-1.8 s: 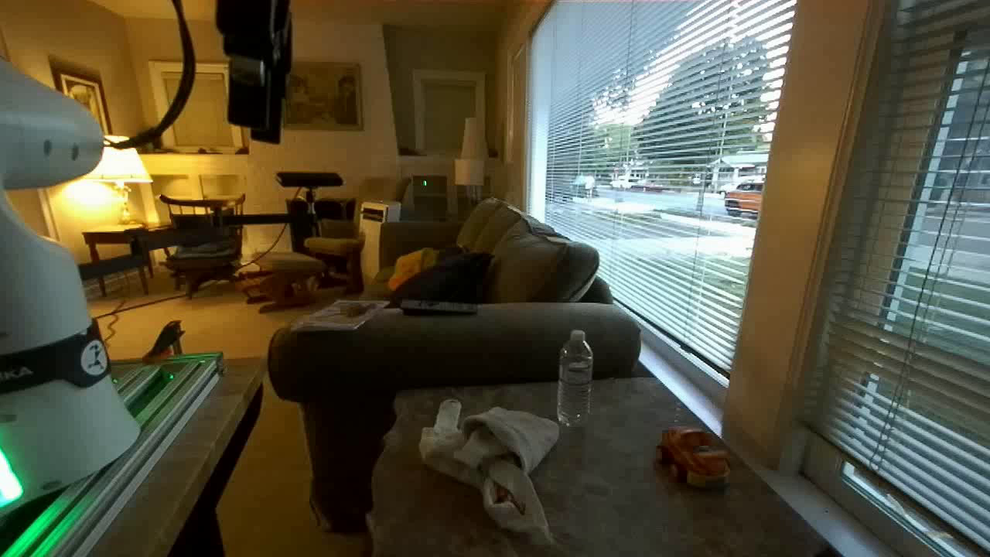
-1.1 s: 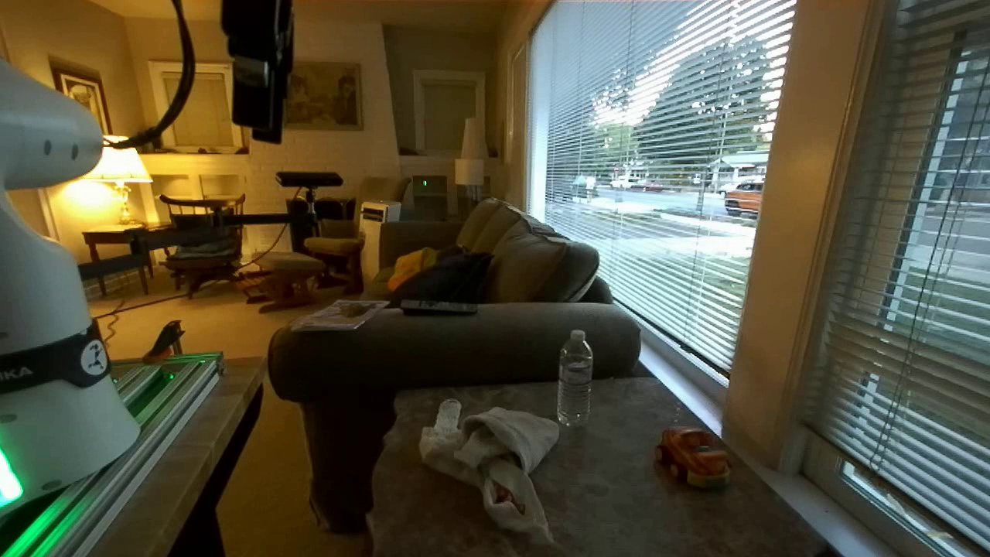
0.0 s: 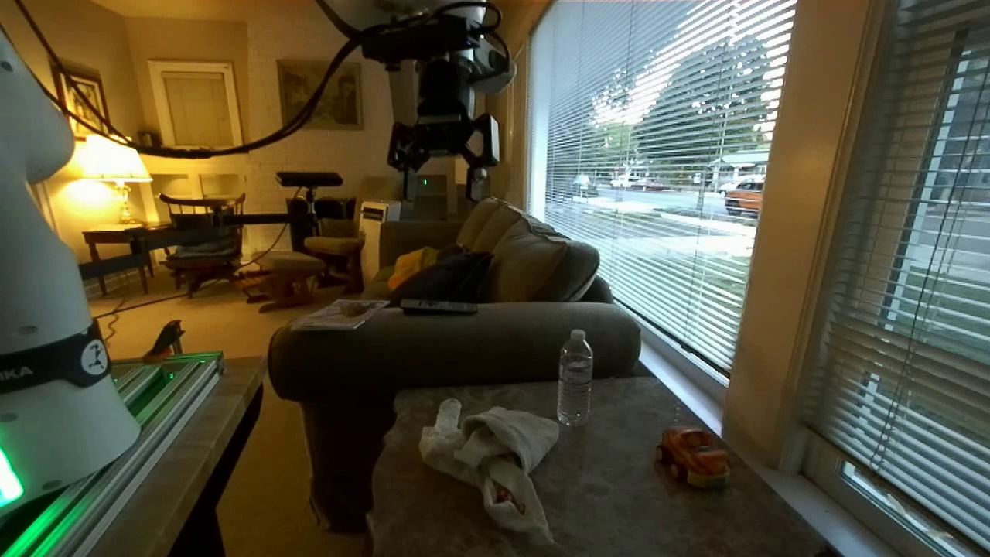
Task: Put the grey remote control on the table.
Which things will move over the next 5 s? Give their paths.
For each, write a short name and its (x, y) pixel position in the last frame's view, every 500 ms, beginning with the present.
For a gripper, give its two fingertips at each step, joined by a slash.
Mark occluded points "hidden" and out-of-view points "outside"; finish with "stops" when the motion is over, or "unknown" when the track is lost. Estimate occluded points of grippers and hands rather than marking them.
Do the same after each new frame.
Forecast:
gripper: (472, 199)/(414, 201) (477, 210)/(420, 210) (477, 210)/(420, 210) (499, 226)/(444, 226) (529, 267)/(481, 263) (535, 271)/(491, 266) (534, 273)/(491, 267) (530, 282)/(488, 276) (524, 299)/(488, 294) (510, 298)/(484, 295) (496, 304)/(478, 299)

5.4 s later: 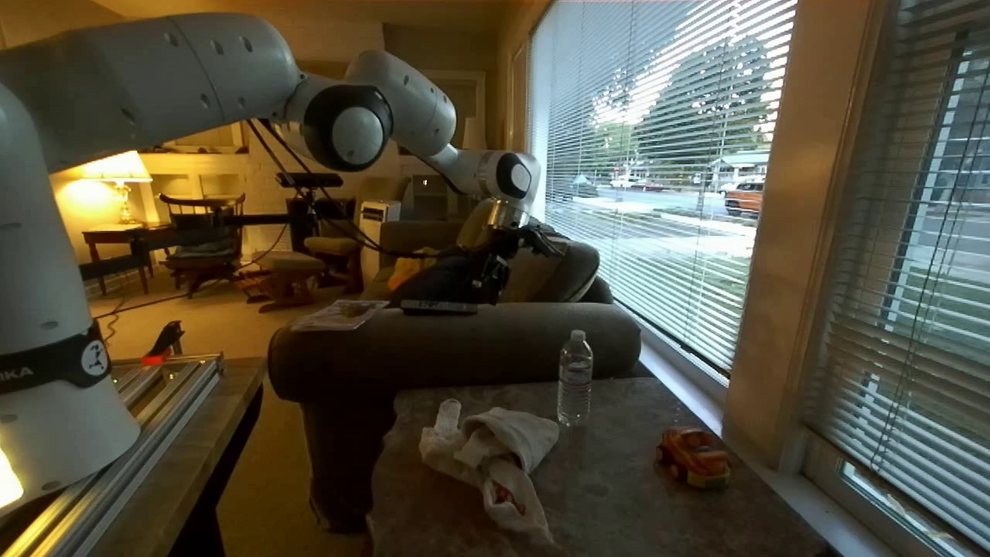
grey remote control: (439, 306) (439, 306) (439, 306) (439, 306) (439, 306) (439, 306) (439, 306) (439, 306) (439, 304) (447, 294) (468, 278)
gripper: (493, 304)/(477, 299) (485, 309)/(474, 305) (482, 304)/(475, 306) (482, 301)/(476, 306) (477, 305)/(473, 311) (472, 302)/(467, 309) (463, 300)/(458, 304) (464, 309)/(458, 313) (463, 311)/(459, 314) (468, 312)/(467, 312) (498, 280)/(495, 280)

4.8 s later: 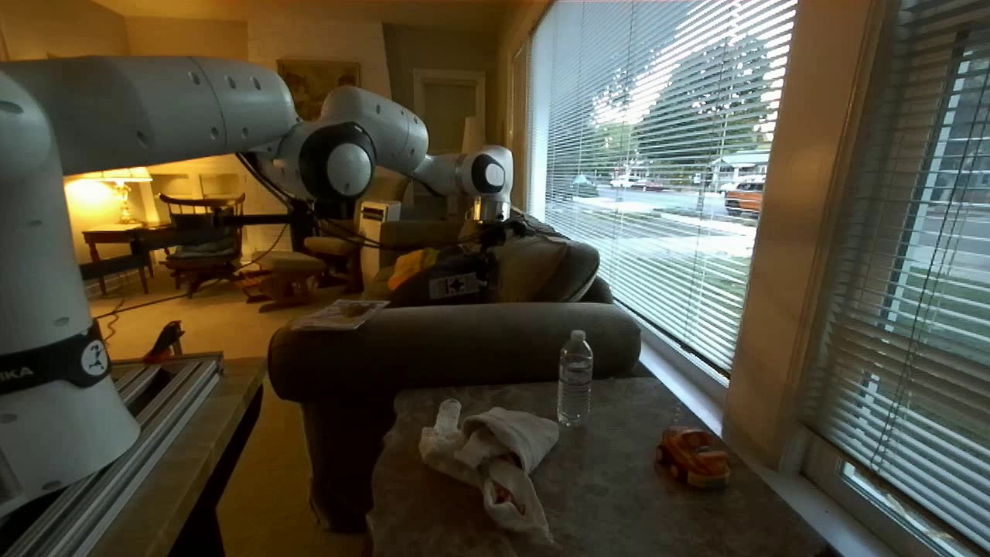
grey remote control: (458, 285) (483, 267) (509, 249) (514, 245) (518, 241) (510, 236) (502, 230) (503, 229) (507, 224) (507, 205) (506, 194)
gripper: (487, 294)/(485, 295) (509, 264)/(506, 265) (527, 258)/(522, 259) (528, 259)/(523, 260) (531, 250)/(525, 251) (509, 239)/(504, 240) (499, 237)/(494, 238) (500, 237)/(495, 238) (500, 233)/(495, 234) (488, 209)/(484, 209) (489, 198)/(487, 199)

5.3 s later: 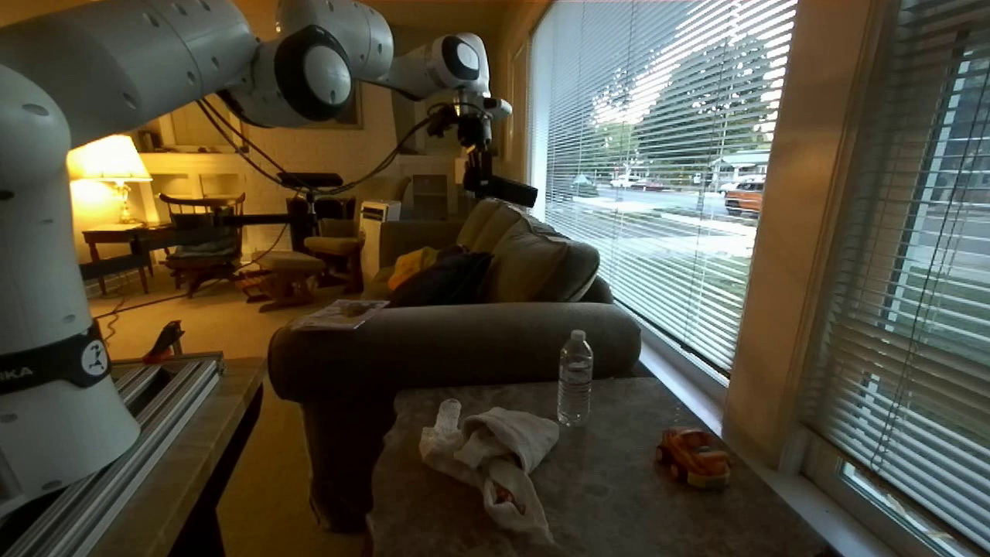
grey remote control: (506, 189) (506, 184) (507, 179) (501, 180) (483, 184) (462, 180) (446, 175) (431, 170) (433, 165) (426, 132) (422, 110)
gripper: (484, 196)/(482, 197) (483, 188)/(483, 188) (487, 184)/(487, 184) (480, 191)/(479, 191) (467, 192)/(464, 193) (455, 187)/(450, 187) (423, 176)/(418, 176) (411, 170)/(407, 171) (416, 169)/(412, 170) (408, 133)/(407, 135) (386, 113)/(387, 114)

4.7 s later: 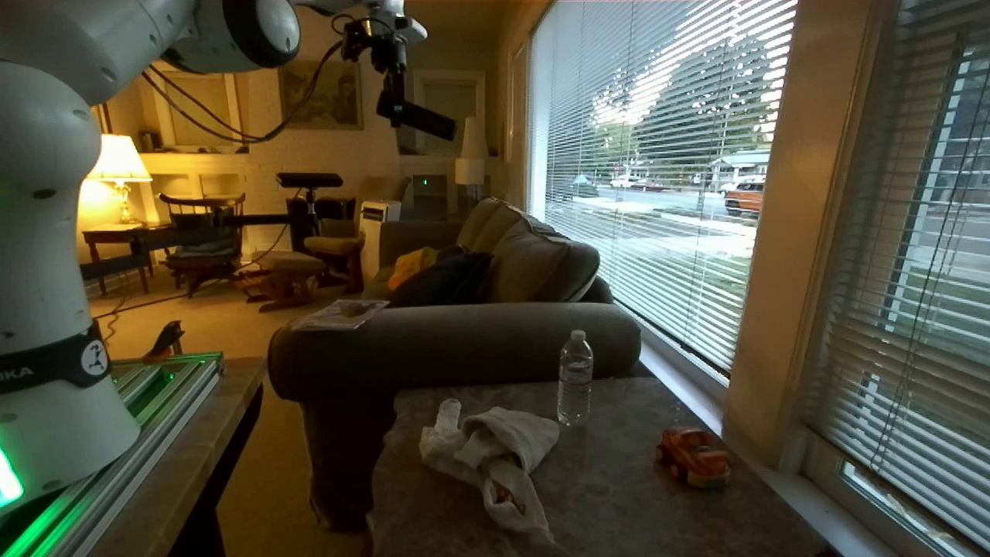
grey remote control: (421, 118) (422, 106) (428, 101) (463, 135) (467, 139) (472, 140) (485, 130) (477, 126) (471, 144) (438, 149) (418, 144)
gripper: (399, 123)/(398, 125) (386, 109)/(387, 110) (404, 107)/(406, 110) (443, 145)/(442, 147) (446, 149)/(446, 151) (449, 149)/(449, 151) (457, 137)/(459, 140) (446, 134)/(449, 137) (444, 147)/(447, 150) (407, 150)/(411, 154) (385, 138)/(389, 141)

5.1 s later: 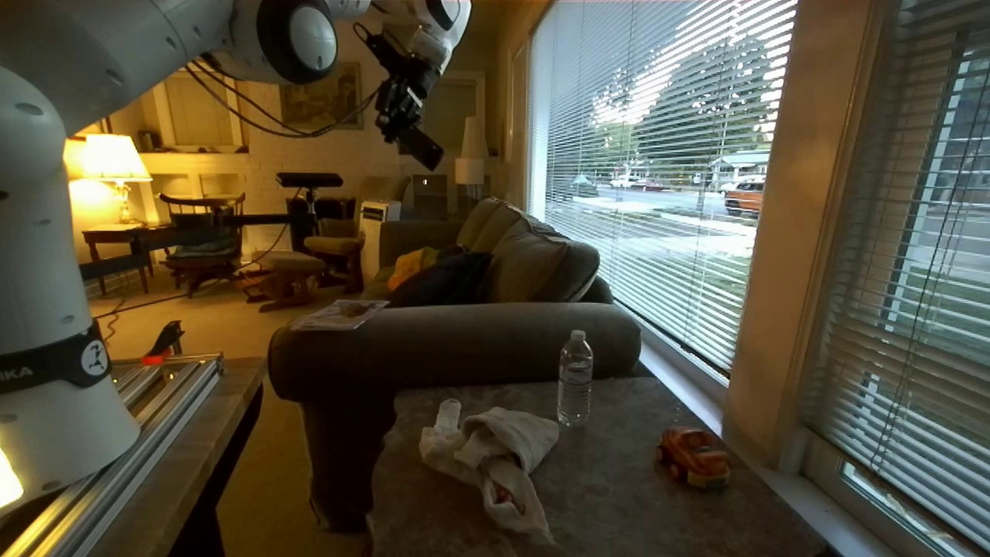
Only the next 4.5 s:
grey remote control: (415, 142) (409, 132) (376, 107) (372, 102) (421, 124) (442, 163) (451, 184) (460, 209) (463, 262) (461, 287)
gripper: (386, 138)/(390, 142) (380, 130)/(384, 134) (352, 102)/(356, 107) (349, 103)/(354, 107) (402, 135)/(407, 138) (427, 171)/(432, 174) (438, 190)/(444, 193) (445, 203)/(450, 205) (465, 268)/(470, 273) (462, 287)/(467, 292)

